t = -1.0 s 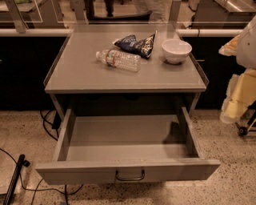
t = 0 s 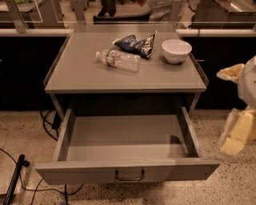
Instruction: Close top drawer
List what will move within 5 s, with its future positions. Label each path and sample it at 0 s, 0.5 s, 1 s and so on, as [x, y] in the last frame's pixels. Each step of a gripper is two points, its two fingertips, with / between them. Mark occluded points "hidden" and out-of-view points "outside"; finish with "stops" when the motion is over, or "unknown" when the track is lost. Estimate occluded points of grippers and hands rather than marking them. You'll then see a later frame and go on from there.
gray drawer with metal handle: [128, 140] [128, 140] [128, 140] [128, 140] [128, 140] [128, 140] [128, 140] [128, 140] [128, 140] [128, 139] [128, 131]
white gripper with yellow fingers: [218, 75]/[222, 153] [196, 107]/[196, 147] [188, 128]/[189, 132] [188, 132]/[189, 137] [186, 144]/[187, 149] [183, 158]/[184, 162] [177, 169]/[178, 174] [172, 178]/[174, 183] [172, 178]/[174, 183] [171, 173]/[170, 187] [165, 163]/[165, 176]

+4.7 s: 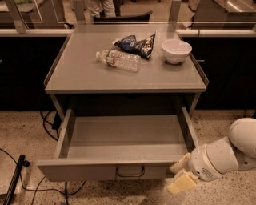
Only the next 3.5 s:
gray drawer with metal handle: [128, 137] [127, 127] [127, 120] [127, 115] [127, 115] [127, 112] [126, 103] [126, 102]
white gripper with yellow fingers: [170, 169]/[168, 190] [163, 160]/[164, 169] [158, 151]/[160, 156] [156, 145]/[158, 149] [157, 141]/[160, 145] [161, 132]/[160, 143] [167, 117]/[160, 147] [160, 115]/[152, 146]

